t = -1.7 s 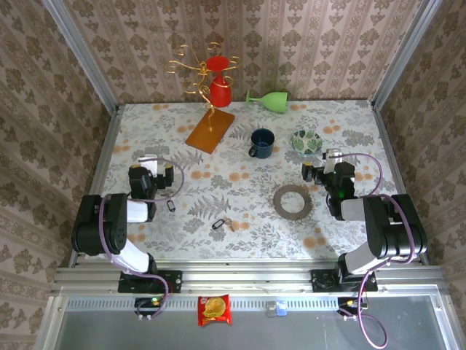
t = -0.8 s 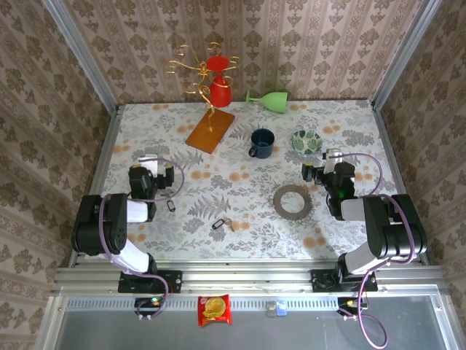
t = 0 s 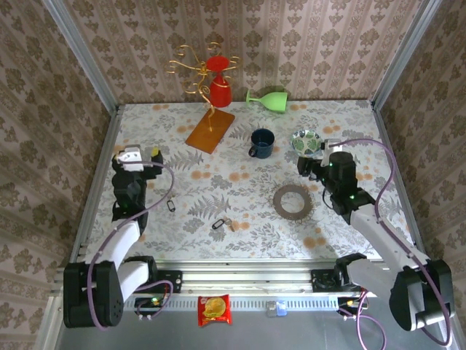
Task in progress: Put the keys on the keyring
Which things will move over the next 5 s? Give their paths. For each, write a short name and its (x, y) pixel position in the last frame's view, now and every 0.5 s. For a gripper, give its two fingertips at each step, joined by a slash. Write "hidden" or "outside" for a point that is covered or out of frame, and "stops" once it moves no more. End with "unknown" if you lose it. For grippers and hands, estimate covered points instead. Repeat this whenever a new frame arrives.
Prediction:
large flat metal keyring disc: (293, 202) (293, 202) (293, 202) (293, 202) (293, 202) (293, 202) (294, 202) (286, 201) (271, 200) (265, 202) (259, 204)
robot's left gripper: (128, 150)/(155, 148) (196, 162)/(217, 168) (214, 172)/(234, 178) (216, 170)/(236, 176) (217, 169)/(236, 175) (217, 169)/(237, 175) (216, 168)/(236, 175) (212, 146)/(233, 154) (220, 140)/(233, 151) (244, 170)/(247, 181) (252, 187)/(252, 196)
robot's right gripper: (302, 158)/(322, 158) (283, 198)/(298, 198) (273, 205)/(285, 208) (271, 201)/(278, 206) (273, 202)/(276, 205) (273, 202)/(275, 204) (273, 202)/(274, 202) (285, 190)/(285, 190) (275, 181)/(275, 180) (260, 186)/(260, 185) (255, 190)/(255, 189)

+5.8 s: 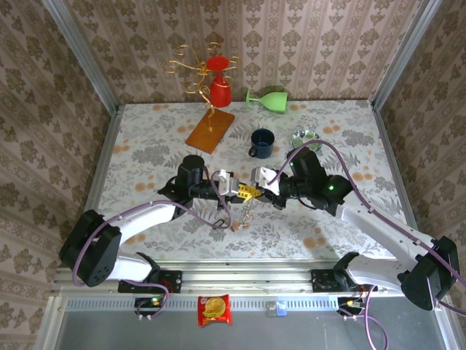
large flat metal keyring disc: (248, 208) (249, 206) (253, 204) (251, 205) (248, 199) (241, 196) (217, 184) (192, 173) (188, 174) stops
robot's left gripper: (254, 195)/(254, 195) (252, 190)/(252, 190) (252, 195)/(252, 195) (252, 193)/(252, 194) (249, 189)/(249, 189) (233, 179)/(233, 180) (195, 163)/(196, 163) (183, 163)/(183, 163) (178, 165)/(178, 165) stops
robot's right gripper: (250, 194)/(251, 191) (263, 198)/(265, 190) (259, 201)/(263, 188) (254, 208)/(255, 197) (257, 209)/(259, 198) (252, 216)/(255, 205) (234, 228)/(238, 220) (219, 213)/(224, 207) (221, 220)/(225, 215) (223, 221)/(225, 219) (226, 219)/(226, 219)

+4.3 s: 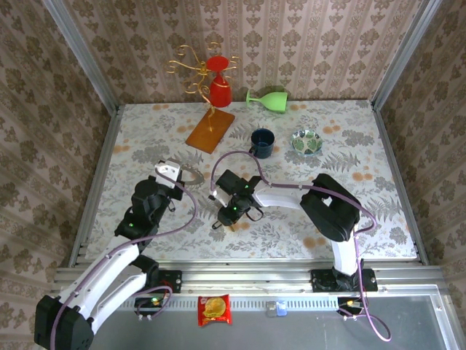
large flat metal keyring disc: (185, 174) (186, 175) (188, 178) (191, 179) (191, 178) (190, 177) (192, 179) (201, 183) (210, 186) (219, 193) (229, 200)
key with black tag: (224, 224) (222, 224) (236, 221) (251, 219) (254, 217) (253, 215) (252, 216) hidden hidden hidden (242, 202)
robot's left gripper: (178, 166)/(178, 166) (177, 165)/(178, 166) (181, 167)/(181, 167) (187, 169)/(187, 169) (187, 168)/(188, 169) (187, 168)/(188, 169) (187, 168)/(188, 169) (188, 168)/(188, 169) (202, 172)/(203, 173) (225, 192)/(225, 193) (230, 198)/(230, 198)
robot's right gripper: (222, 221)/(225, 216) (223, 220)/(224, 219) (233, 219)/(233, 218) (258, 218)/(258, 218) (260, 216)/(261, 215) (258, 215)/(259, 215) (258, 216)/(260, 216) (257, 212)/(258, 212) (258, 189)/(258, 189) (248, 191)/(249, 190) (240, 200)/(240, 199)

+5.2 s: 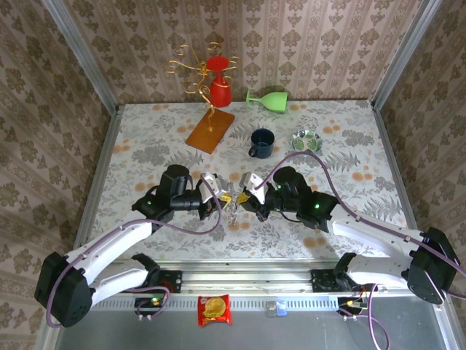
large flat metal keyring disc: (232, 203) (233, 203) (234, 203) (236, 203) (236, 204) (240, 209) (242, 211) stops
robot's left gripper: (232, 199)/(232, 199) (232, 199)/(232, 200) (233, 200)/(233, 200) (233, 196)/(233, 196) (233, 195)/(233, 196) (235, 196)/(235, 196) (237, 200)/(237, 200) (240, 203)/(240, 204) (238, 199)/(239, 204) (240, 201)/(240, 204) (241, 202)/(241, 203)
robot's right gripper: (237, 200)/(237, 199) (235, 196)/(235, 196) (235, 195)/(235, 194) (236, 192)/(237, 192) (238, 191)/(238, 191) (241, 194)/(247, 185) (244, 201)/(246, 188) (241, 204)/(242, 197) (242, 204)/(242, 203) (241, 204)/(241, 203) (248, 208)/(248, 196)

